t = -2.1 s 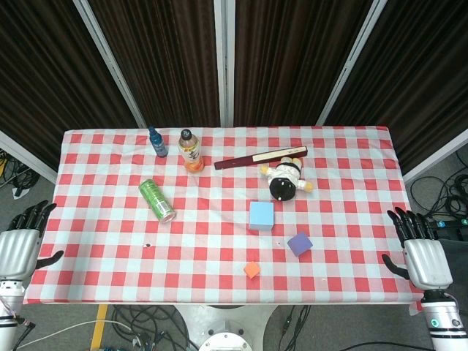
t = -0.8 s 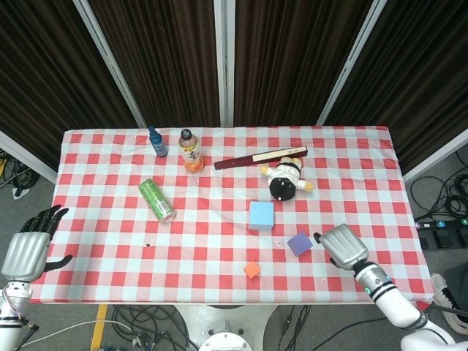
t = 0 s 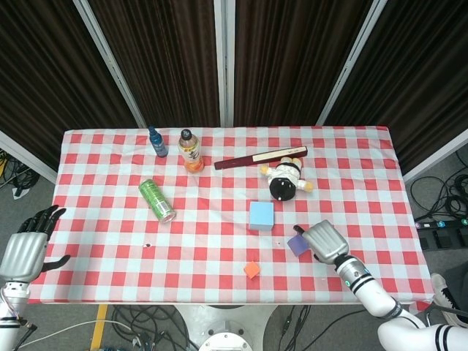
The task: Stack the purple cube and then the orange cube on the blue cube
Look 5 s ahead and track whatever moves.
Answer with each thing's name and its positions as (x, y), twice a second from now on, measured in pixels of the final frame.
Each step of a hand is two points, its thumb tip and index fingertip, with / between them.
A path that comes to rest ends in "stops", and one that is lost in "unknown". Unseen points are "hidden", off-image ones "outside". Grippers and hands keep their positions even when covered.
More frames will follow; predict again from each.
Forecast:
purple cube: (300, 244) (300, 244) (299, 244) (301, 237) (296, 216) (272, 207) (267, 206) (265, 210) stops
right robot hand: (314, 256)/(295, 228) (308, 254)/(292, 231) (306, 252)/(292, 232) (308, 246)/(297, 223) (302, 227)/(296, 203) (276, 219)/(272, 194) (269, 218)/(268, 194) (267, 222)/(267, 197) stops

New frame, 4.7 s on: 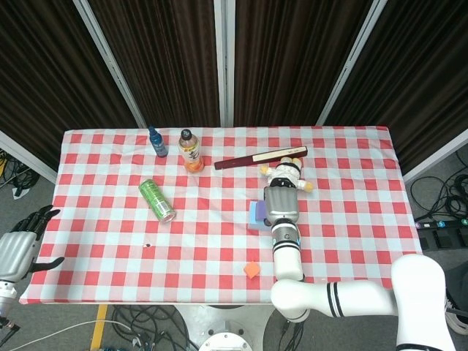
left robot hand: (64, 258)/(60, 211) (64, 258)/(60, 211) (65, 258)/(61, 211) (64, 258)/(60, 209) (63, 258)/(58, 209) (61, 259)/(56, 211) (59, 260)/(53, 213) (57, 262)/(52, 215) (56, 263)/(51, 216) stops
right robot hand: (265, 222)/(265, 198) (266, 222)/(265, 197) (265, 222)/(264, 192) (265, 234)/(258, 203) (268, 259)/(253, 233) (265, 271)/(246, 249) (261, 276)/(239, 255) (261, 277)/(239, 257) (260, 277)/(238, 257) (258, 277)/(241, 260) (255, 270)/(239, 255)

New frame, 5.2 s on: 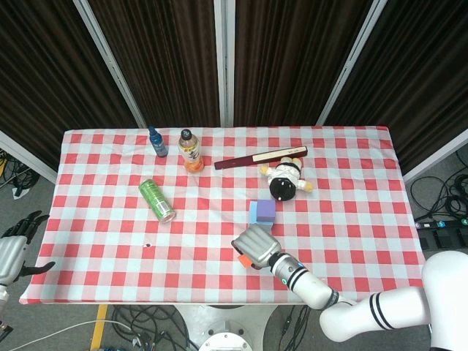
orange cube: (246, 260) (249, 227) (264, 209) (274, 203) (273, 206) (269, 207) stops
right robot hand: (253, 266)/(238, 251) (254, 236)/(244, 219) (269, 218)/(262, 200) (277, 213)/(272, 194) (276, 216)/(272, 197) (271, 217)/(268, 198) stops

